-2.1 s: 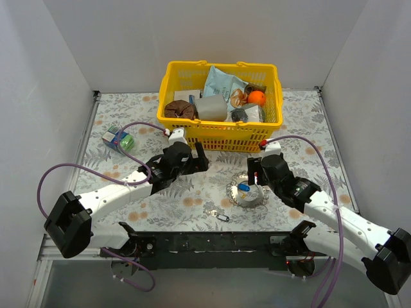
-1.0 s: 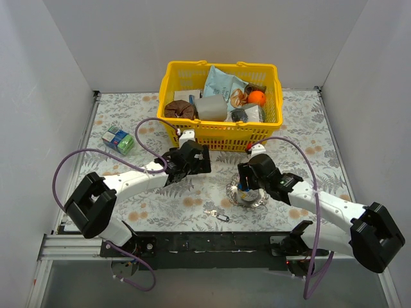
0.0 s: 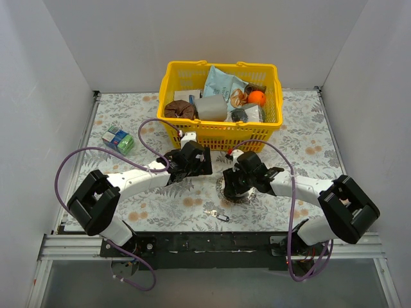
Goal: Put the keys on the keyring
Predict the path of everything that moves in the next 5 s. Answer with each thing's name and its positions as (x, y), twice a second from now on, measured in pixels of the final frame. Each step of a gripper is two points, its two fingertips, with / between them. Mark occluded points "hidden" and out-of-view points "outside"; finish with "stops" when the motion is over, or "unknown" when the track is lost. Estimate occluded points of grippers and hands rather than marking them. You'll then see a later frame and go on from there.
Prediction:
robot's left gripper: (188, 169)/(210, 167) (195, 168)/(216, 168) (204, 175)/(224, 175) (213, 178)/(231, 178) (213, 179)/(232, 178) (215, 179)/(232, 179) (220, 187)/(236, 187) (225, 195)/(240, 198) (214, 191)/(233, 195) (214, 184)/(233, 187) (224, 184)/(239, 186)
robot's right gripper: (224, 192)/(233, 188) (231, 175)/(242, 171) (256, 180)/(267, 181) (252, 189)/(263, 190) (250, 190)/(259, 191) (247, 188)/(256, 189) (246, 187)/(254, 188) (247, 184)/(256, 185) (251, 178)/(264, 178) (250, 189)/(262, 190) (248, 188)/(258, 190)

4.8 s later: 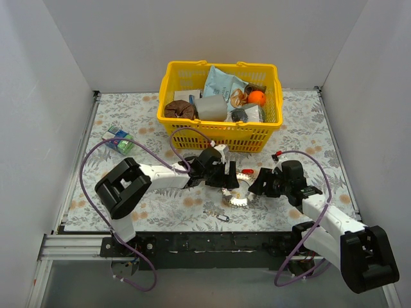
metal keyring disc with tagged keys: (240, 189) (240, 191) (241, 193) (241, 193) (241, 193) (237, 195) (235, 195) stops
robot's left gripper: (223, 184)/(239, 186) (224, 186)/(238, 187) (223, 192)/(239, 195) (209, 179)/(228, 181) (215, 179)/(231, 182) (224, 177)/(239, 181) (226, 176)/(240, 180) (228, 177)/(241, 181) (229, 177)/(241, 180) (236, 174)/(246, 177) (239, 173)/(249, 175)
robot's right gripper: (249, 189)/(260, 190) (246, 185)/(256, 186) (246, 182)/(256, 182) (247, 176)/(258, 176) (248, 179)/(259, 179) (247, 192)/(256, 192) (245, 198)/(253, 198) (241, 203)/(249, 204) (245, 185)/(256, 186) (257, 178)/(269, 181) (260, 182)/(270, 186)

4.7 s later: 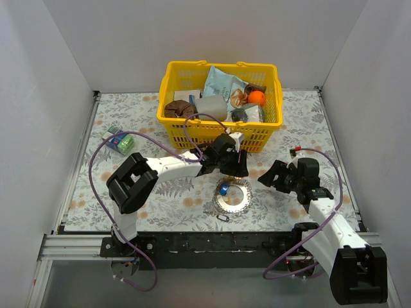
metal keyring disc with tagged keys: (232, 196) (232, 196) (232, 196) (232, 196) (232, 196) (232, 195) (232, 194) (232, 192) (232, 187) (232, 177) (231, 174)
robot's left gripper: (238, 172)/(248, 174) (240, 173)/(250, 176) (238, 172)/(247, 174) (237, 176)/(243, 177) (238, 176)/(241, 177) (238, 176)/(240, 176) (238, 176)/(238, 176) (236, 175)/(236, 176) (235, 165)/(236, 165) (233, 156)/(234, 157) (231, 156)/(232, 157)
robot's right gripper: (259, 178)/(271, 182) (259, 182)/(270, 186) (260, 183)/(271, 187) (260, 184)/(271, 188) (260, 184)/(271, 188) (260, 184)/(271, 188) (260, 184)/(271, 188) (259, 183)/(270, 186) (257, 165)/(267, 166) (255, 158)/(262, 156) (249, 159)/(254, 151)

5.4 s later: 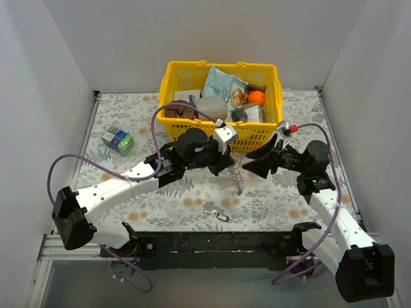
metal keyring disc with tagged keys: (235, 176) (236, 184) (234, 191) (234, 195) (235, 196) (236, 198) (236, 200) stops
robot's left gripper: (234, 161)/(235, 161) (237, 168)/(237, 169) (237, 168)/(238, 169) (237, 178)/(238, 179) (238, 181)/(238, 182) stops
robot's right gripper: (243, 165)/(246, 155) (242, 167)/(242, 159) (242, 171)/(242, 164) (241, 182)/(242, 173) (241, 183)/(243, 173) (240, 183)/(242, 175) (240, 184)/(242, 177) (240, 184)/(240, 180) (239, 185)/(240, 180) (240, 184)/(242, 178) (242, 183)/(244, 179)

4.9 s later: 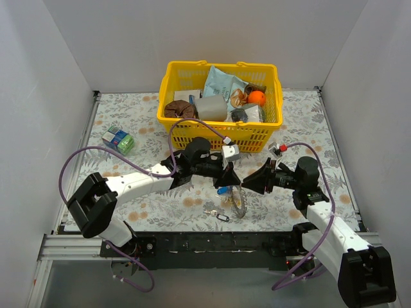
robot's right gripper: (242, 183)/(243, 179) (242, 183)/(244, 178) (243, 186)/(245, 181) (242, 187)/(243, 179) (242, 186)/(243, 180) (242, 190)/(244, 183) (239, 193)/(240, 186) (239, 192)/(240, 185) (238, 187)/(240, 180) (238, 185)/(240, 179) (244, 176)/(250, 171)

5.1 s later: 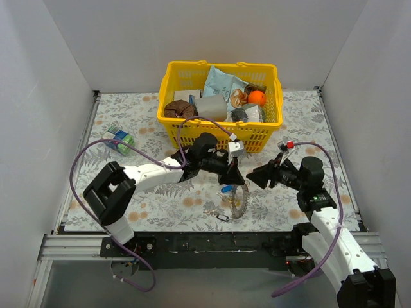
metal keyring disc with tagged keys: (240, 200) (239, 199) (239, 198) (239, 197) (239, 196) (239, 196) (240, 195) (240, 194) (240, 192) stops
robot's left gripper: (244, 182)/(244, 183) (245, 176)/(245, 177) (245, 176)/(245, 177) (245, 177)/(245, 177) (246, 177)/(246, 177) (246, 177)/(246, 178) (246, 177)/(246, 177) (245, 172)/(246, 178) (230, 160)/(232, 167) (235, 169)/(234, 172) (241, 172)/(241, 173)
robot's right gripper: (247, 174)/(253, 170) (248, 177)/(254, 173) (245, 180)/(249, 176) (245, 179)/(249, 174) (245, 180)/(247, 176) (244, 180)/(245, 178) (244, 179)/(244, 179) (244, 179)/(244, 179) (244, 179)/(244, 179) (245, 176)/(245, 176) (246, 175)/(246, 175)

